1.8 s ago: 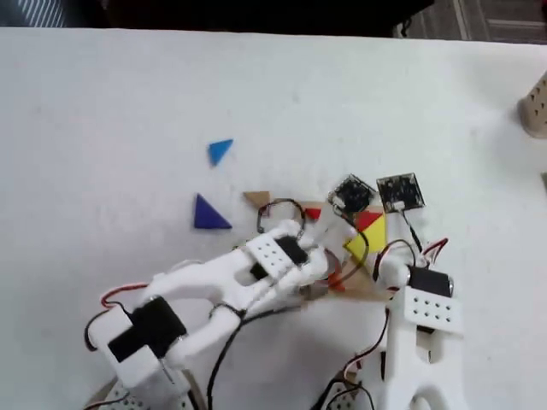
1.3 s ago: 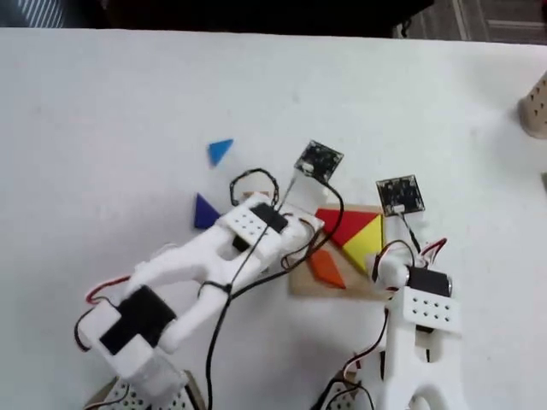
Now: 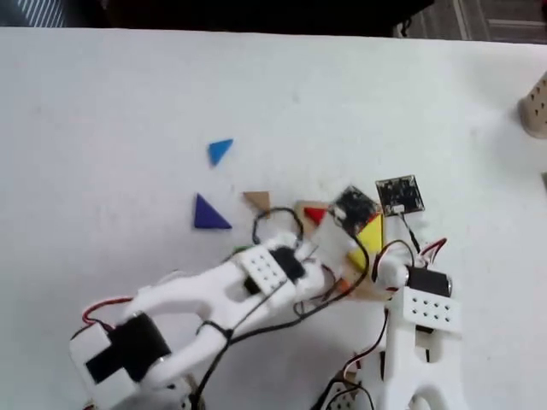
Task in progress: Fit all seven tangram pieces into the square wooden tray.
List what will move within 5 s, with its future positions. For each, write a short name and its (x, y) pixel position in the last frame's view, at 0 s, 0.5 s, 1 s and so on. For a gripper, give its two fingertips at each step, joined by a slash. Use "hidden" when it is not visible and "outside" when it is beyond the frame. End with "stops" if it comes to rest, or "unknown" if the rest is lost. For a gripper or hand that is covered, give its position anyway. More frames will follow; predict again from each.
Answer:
orange parallelogram: (331, 273) hidden hidden hidden (315, 237) hidden hidden hidden (312, 235) stops
left gripper: (319, 261)/(332, 272) (313, 254)/(328, 266) (308, 248)/(323, 260) (303, 244)/(319, 256) (311, 249)/(326, 261) (310, 245)/(325, 257) (284, 231)/(300, 241) (247, 216)/(266, 222) (210, 201)/(232, 204) (195, 195)/(219, 196) (195, 195)/(219, 196)
right gripper: (373, 266)/(390, 266) (373, 266)/(390, 266) (373, 266)/(390, 266) (373, 266)/(390, 266) (373, 266)/(390, 266) (373, 265)/(390, 265) (364, 262)/(381, 261) (347, 258)/(365, 256) (331, 254)/(350, 250) (322, 247)/(342, 243) (319, 242)/(338, 237)

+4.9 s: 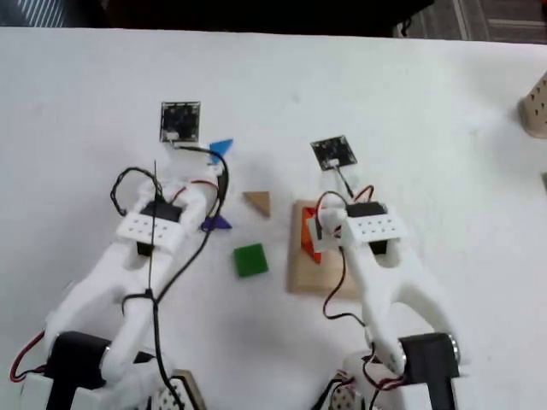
left gripper: (195, 195)/(219, 196) (195, 195)/(219, 196) (195, 195)/(219, 196) (195, 195)/(219, 196) (190, 193)/(214, 195) (178, 189)/(203, 190) (177, 190)/(206, 191) (188, 197)/(223, 197) (190, 197)/(227, 197) (197, 199)/(233, 200) (225, 214)/(252, 222)
right gripper: (320, 240)/(339, 236) (316, 249)/(335, 244) (309, 255)/(328, 248) (342, 246)/(362, 243) (361, 240)/(382, 240) (360, 237)/(381, 237) stops

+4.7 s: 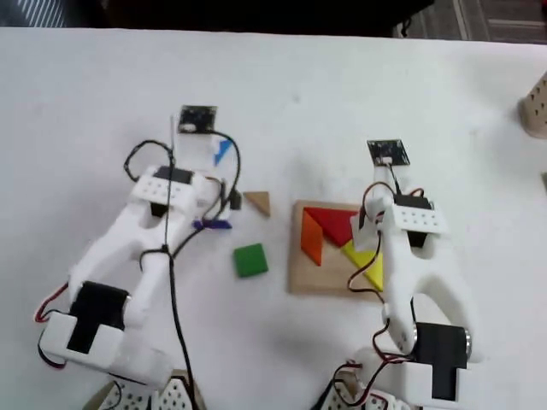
left gripper: (200, 200)/(236, 202) (227, 210)/(258, 217) (236, 202)/(274, 200) (243, 199)/(284, 185) (243, 200)/(284, 185) (242, 200)/(283, 185) (244, 202)/(283, 188) (246, 202)/(280, 192) (249, 201)/(278, 195) (251, 200)/(281, 197) (252, 200)/(282, 197)

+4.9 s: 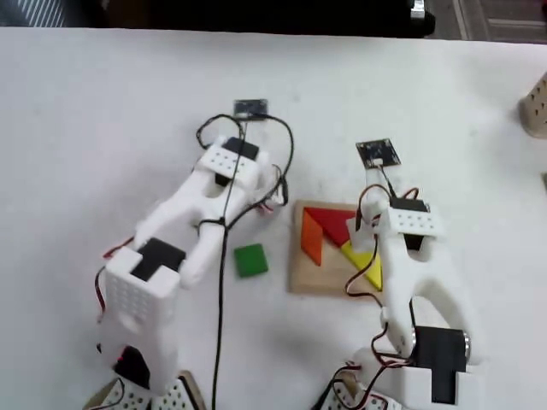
left gripper: (253, 200)/(283, 198) (246, 199)/(280, 193) (247, 199)/(269, 196) (261, 206)/(281, 207) (274, 214)/(294, 219) (288, 221)/(306, 231) (313, 235)/(328, 246) (324, 244)/(339, 255) (321, 238)/(350, 249) (324, 241)/(349, 251) (328, 243)/(348, 253)
right gripper: (356, 237)/(376, 236) (356, 237)/(376, 236) (356, 237)/(376, 236) (358, 237)/(378, 236) (361, 237)/(380, 237) (363, 237)/(382, 237) (397, 243)/(411, 247) (403, 249)/(417, 252) stops

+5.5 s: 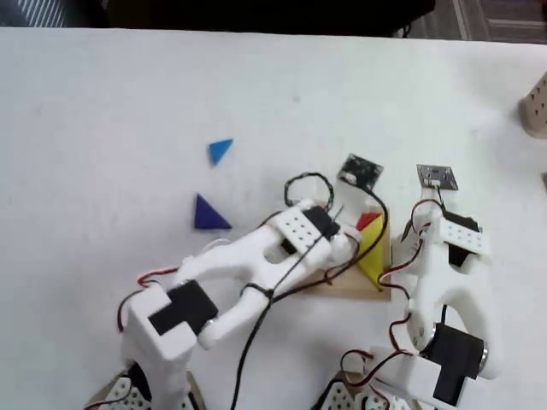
left gripper: (331, 246)/(347, 255) (307, 229)/(324, 238) (306, 230)/(323, 239) (310, 235)/(328, 245) (315, 240)/(332, 250) (324, 248)/(340, 258) (334, 257)/(349, 266) (337, 260)/(351, 269) (324, 248)/(339, 258) (311, 244)/(327, 253) (320, 252)/(336, 261)

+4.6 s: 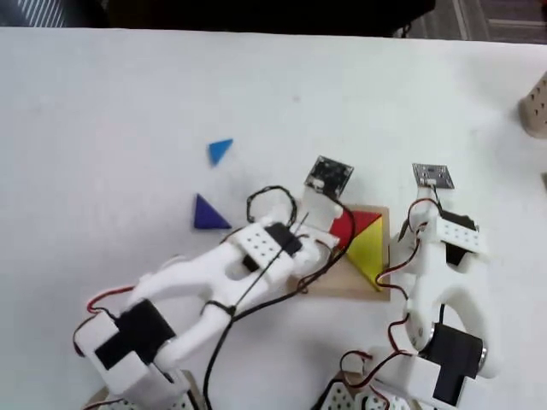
left gripper: (309, 243)/(325, 253) (323, 254)/(338, 263) (318, 245)/(334, 255) (317, 253)/(333, 263) (328, 264)/(343, 274) (324, 256)/(339, 266) (321, 254)/(336, 264) (319, 255)/(334, 266) (309, 244)/(324, 255) stops

